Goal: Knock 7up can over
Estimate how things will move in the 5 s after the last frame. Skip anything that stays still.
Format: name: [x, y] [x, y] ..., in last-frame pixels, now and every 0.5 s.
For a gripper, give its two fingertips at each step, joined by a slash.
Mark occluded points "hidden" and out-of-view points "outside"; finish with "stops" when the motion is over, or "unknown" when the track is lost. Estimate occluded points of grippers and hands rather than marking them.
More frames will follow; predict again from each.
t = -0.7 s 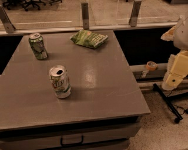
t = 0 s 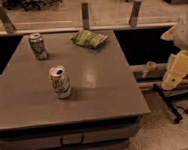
white 7up can: [60, 82] [60, 82] [60, 82] [60, 82] [60, 82] [60, 82] [60, 82] [59, 82] [54, 83] [43, 80] [43, 74]
robot gripper with yellow fingers: [165, 87]/[162, 37] [148, 94]/[146, 45] [130, 101]/[130, 52] [118, 101]/[119, 52] [105, 101]/[108, 52] [96, 103]/[103, 55] [77, 105]/[89, 60] [57, 102]/[72, 65] [39, 93]/[50, 70] [30, 87]/[39, 66] [31, 84]/[37, 63]

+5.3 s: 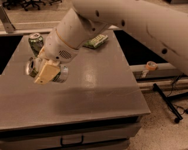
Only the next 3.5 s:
white 7up can: [47, 71] [61, 77] [76, 80] [82, 79] [83, 81] [83, 83] stops
robot gripper with yellow fingers: [37, 82]/[40, 63] [54, 89]/[57, 71] [70, 92]/[70, 75] [76, 91]/[76, 74] [78, 94]/[79, 71] [79, 97]/[81, 67] [80, 98]/[83, 64] [96, 91]/[102, 55]

